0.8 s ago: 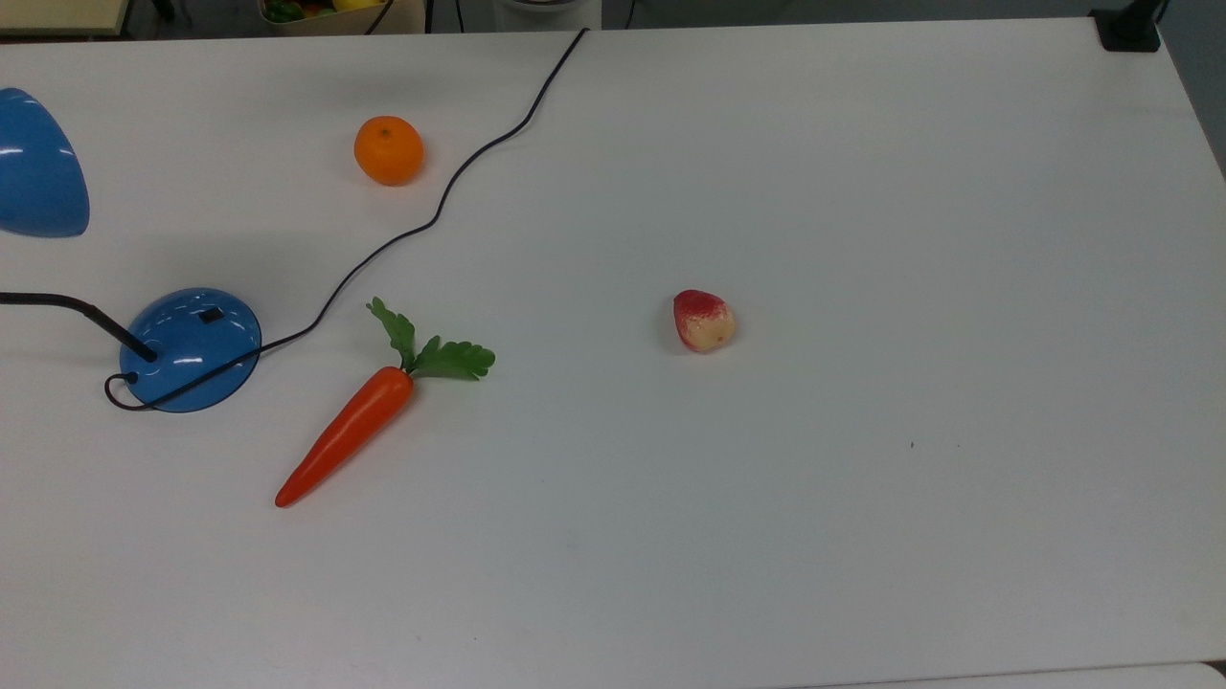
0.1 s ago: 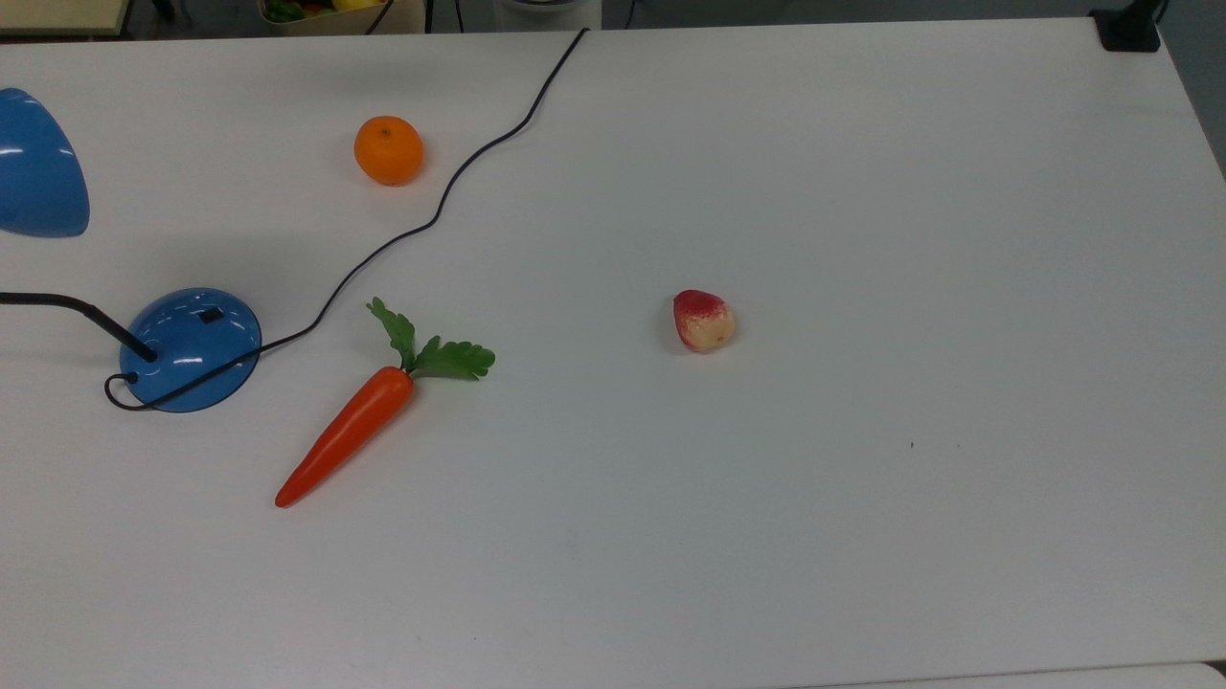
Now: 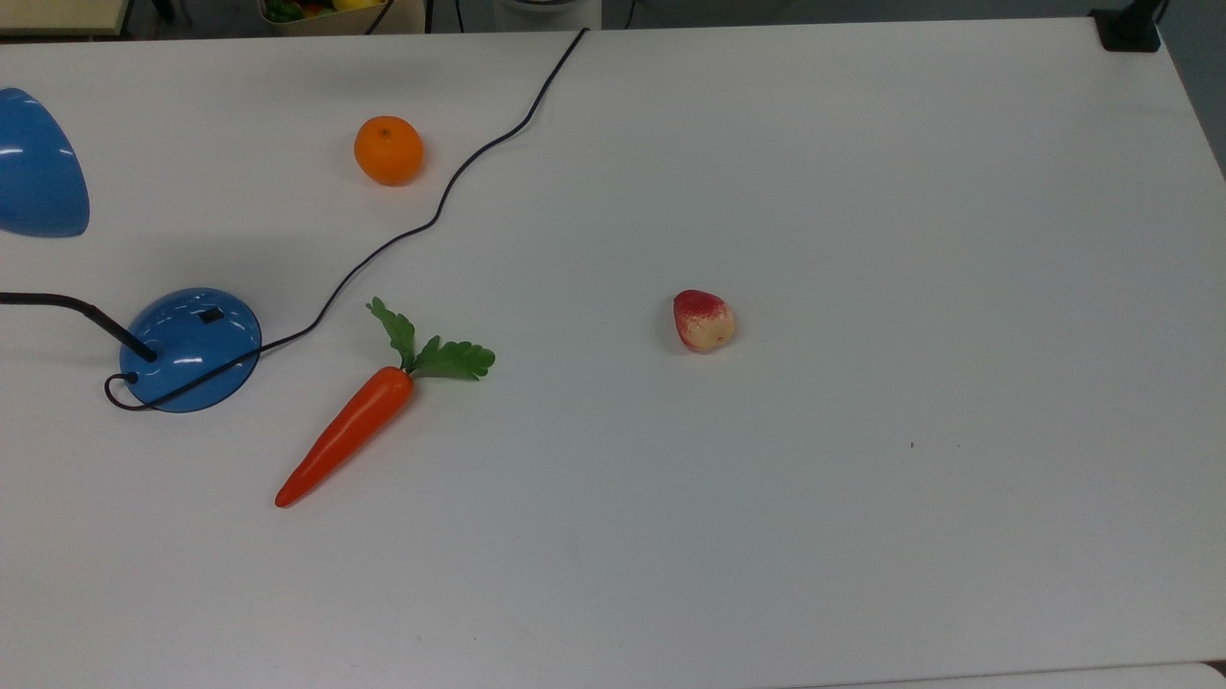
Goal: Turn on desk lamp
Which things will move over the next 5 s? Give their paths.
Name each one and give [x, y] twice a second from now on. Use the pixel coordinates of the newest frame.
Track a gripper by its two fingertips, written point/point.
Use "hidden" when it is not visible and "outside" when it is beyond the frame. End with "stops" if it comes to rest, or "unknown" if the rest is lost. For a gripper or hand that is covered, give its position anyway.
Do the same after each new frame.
gripper: outside outside outside outside [218, 70]/[221, 71] [216, 141]/[217, 142] [224, 225]/[224, 225] [217, 278]/[217, 278] [213, 301]/[213, 301] [208, 316]/[208, 316] [210, 318]/[211, 319]

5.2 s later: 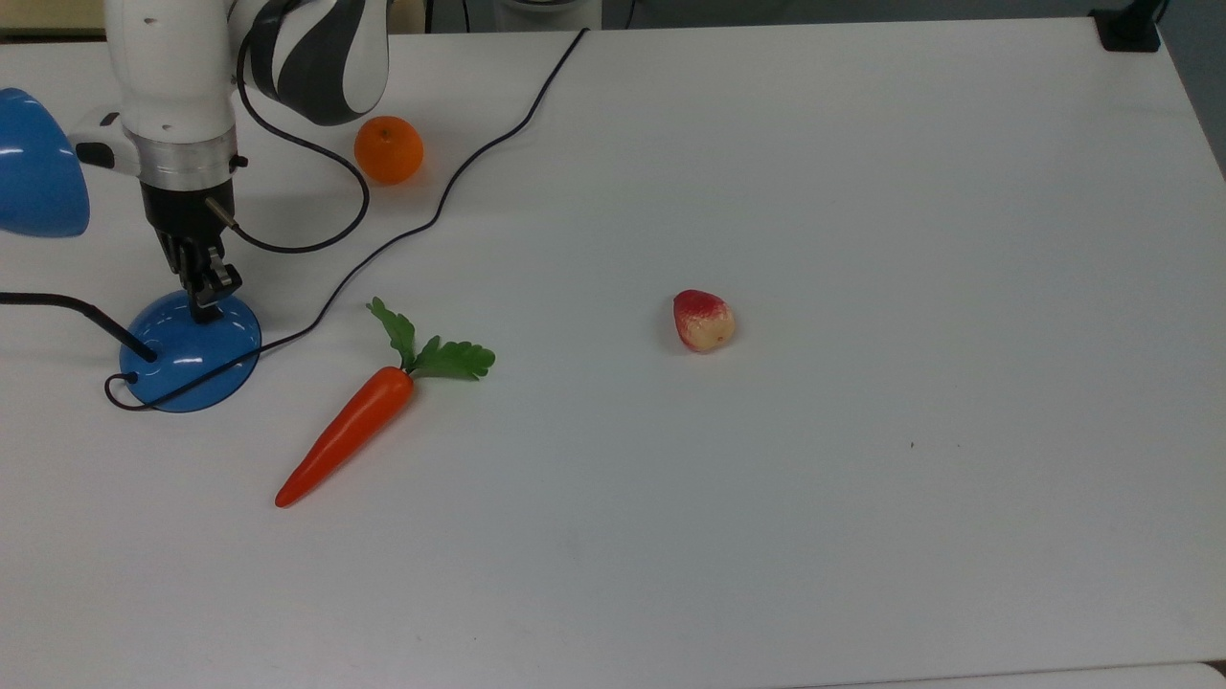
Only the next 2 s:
gripper: [206, 317]/[206, 317] [199, 316]/[199, 316] [196, 321]/[196, 321] [191, 314]/[191, 314] [213, 249]/[213, 249]

